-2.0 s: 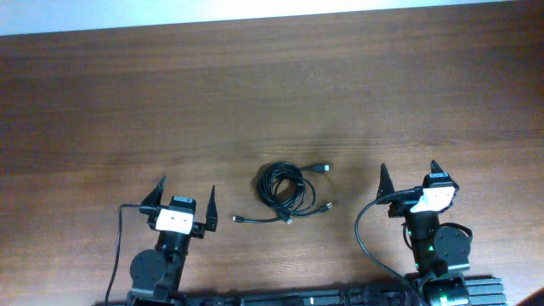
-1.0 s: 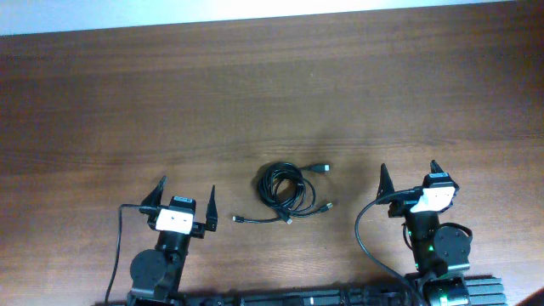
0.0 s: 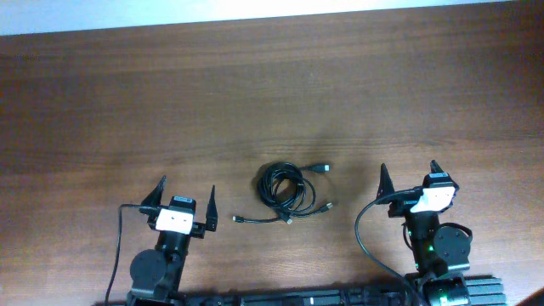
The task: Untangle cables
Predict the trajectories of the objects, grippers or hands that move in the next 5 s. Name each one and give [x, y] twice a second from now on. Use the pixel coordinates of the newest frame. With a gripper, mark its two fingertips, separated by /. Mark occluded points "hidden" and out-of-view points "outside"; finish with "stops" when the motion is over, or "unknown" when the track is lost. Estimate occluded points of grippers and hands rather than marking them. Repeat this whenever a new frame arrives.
robot's left gripper: [166, 177]/[212, 186] [166, 177]/[212, 186] [166, 178]/[212, 186] [158, 172]/[207, 183] [163, 136]/[209, 151] [183, 105]/[224, 126] [219, 120]/[255, 148] [229, 144]/[261, 170] [248, 166]/[275, 194] [252, 171]/[277, 192] [262, 173]/[280, 189]

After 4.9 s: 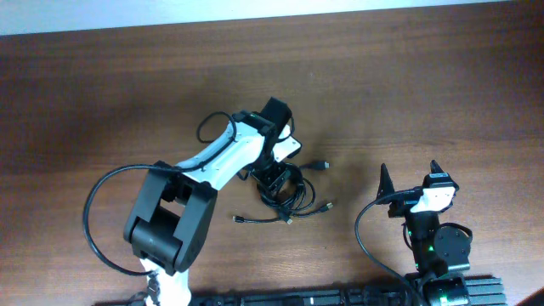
black tangled cable bundle: [285, 190] [288, 196] [292, 188] [328, 148] [350, 124] [351, 121] [343, 122] [336, 126] [338, 139] [346, 154] [350, 160]
robot's left gripper: [259, 172]/[278, 189] [276, 182]/[279, 185] [281, 173]/[282, 175] [304, 121]/[305, 122] [330, 126]/[331, 126] [332, 123]/[334, 123] [319, 105]/[321, 106] [318, 102]/[319, 103] [330, 110]/[331, 112] [348, 126]/[348, 128] [355, 133]/[355, 135]
robot's right gripper: [384, 164]/[429, 161] [384, 164]/[429, 161] [384, 164]/[429, 161] [384, 164]/[429, 161] [383, 165]/[428, 161] [371, 169]/[413, 161] [382, 192]/[425, 179] [381, 179]/[425, 170] [367, 163]/[405, 151] [365, 167]/[401, 155] [355, 177]/[382, 156]

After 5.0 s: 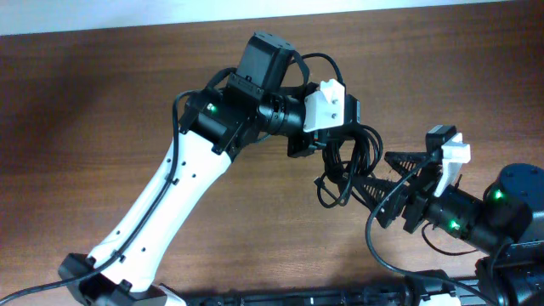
black tangled cable bundle: [350, 160] [358, 168] [360, 167] [354, 148] [349, 150] [349, 151] [349, 146] [351, 136] [353, 124] [346, 119] [337, 116]
robot's left gripper: [355, 133]/[355, 135] [364, 142]/[364, 144] [357, 109]/[361, 161] [297, 81]/[322, 115] [306, 92]/[322, 118] [323, 105]/[336, 129] [336, 122]/[336, 122] [331, 111]/[331, 111] [337, 87]/[337, 87] [318, 57]/[318, 57] [327, 82]/[327, 82]
robot's right gripper: [355, 177]/[382, 156] [366, 169]/[369, 166] [368, 166]/[368, 166] [368, 149]/[369, 148] [361, 162]/[361, 162] [361, 163]/[361, 163] [361, 162]/[361, 162] [360, 156]/[361, 155] [358, 160]/[360, 157] [351, 191]/[363, 156] [360, 163]/[382, 133]

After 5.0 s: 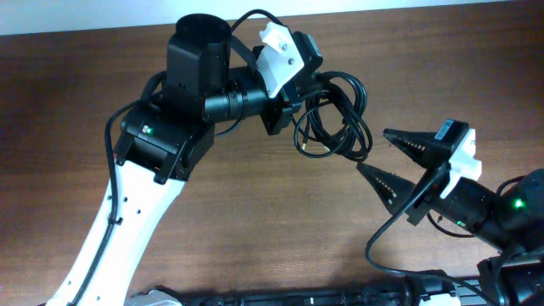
black tangled cable bundle: [337, 116] [349, 116] [363, 118] [369, 122] [364, 134] [351, 167] [343, 181] [343, 183] [339, 184] [344, 158] [344, 136]
robot's left gripper: [327, 82]/[327, 82] [345, 86]/[345, 86] [350, 85]/[350, 85] [359, 90]/[362, 94] [347, 75]/[358, 139] [332, 112]/[331, 158] [333, 126]/[329, 174] [343, 149]/[341, 164] [349, 163]/[349, 163] [347, 118]/[347, 118] [344, 92]/[344, 92]
robot's right gripper: [360, 163]/[382, 133] [371, 148]/[376, 141] [369, 150]/[378, 139] [373, 147]/[373, 147] [366, 159]/[366, 159] [357, 194]/[357, 193] [353, 201]/[353, 201] [352, 204]/[352, 204] [351, 205]/[351, 205] [350, 207]/[354, 194] [349, 214]/[356, 188]

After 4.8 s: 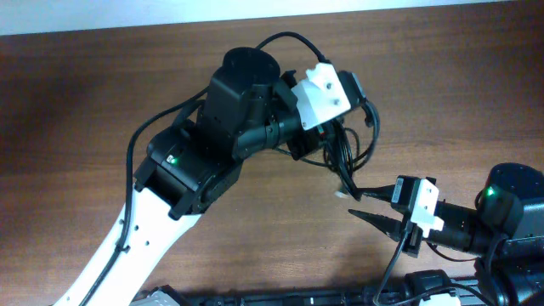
black tangled cable bundle: [347, 143] [340, 125] [335, 132] [350, 154] [357, 156] [348, 150] [326, 132] [312, 114] [328, 127] [336, 139] [342, 143]
robot's left gripper: [348, 101]/[348, 101] [332, 80]/[332, 80] [326, 99]/[326, 99] [354, 130]/[354, 130] [350, 131]/[350, 131] [328, 119]/[328, 119] [293, 86]/[293, 86] [294, 84]/[294, 84] [311, 96]/[311, 96] [320, 105]/[320, 105] [327, 110]/[327, 110]
robot's right gripper: [350, 209]/[354, 193] [352, 194]/[367, 162] [371, 147]/[404, 120] [382, 144]/[420, 124] [404, 136]/[446, 130] [417, 135]/[461, 134] [392, 143]/[431, 136] [359, 164]/[388, 138] [356, 170]/[383, 135] [368, 151]/[402, 121] [368, 150]/[402, 120]

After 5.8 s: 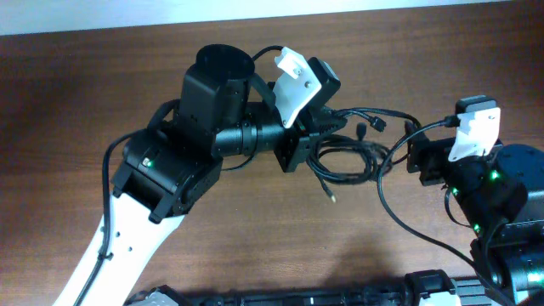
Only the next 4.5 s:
black tangled cable bundle: [353, 151] [351, 149] [349, 146] [352, 148] [368, 156] [373, 147] [360, 138] [339, 125] [296, 105] [298, 110]
robot's left gripper: [343, 121]/[343, 121] [327, 101]/[327, 101] [328, 102]/[328, 102] [342, 120]/[342, 120] [366, 140]/[366, 140] [366, 136]/[366, 136] [356, 122]/[356, 122] [311, 92]/[311, 92] [283, 78]/[283, 78] [287, 80]/[287, 80]
robot's right gripper: [408, 123]/[453, 116] [381, 145]/[423, 130] [367, 146]/[409, 123] [374, 138]/[419, 117] [381, 121]/[430, 105] [391, 119]/[441, 113] [406, 136]/[457, 136] [408, 141]/[460, 142] [393, 147]/[444, 145] [341, 146]/[370, 122]

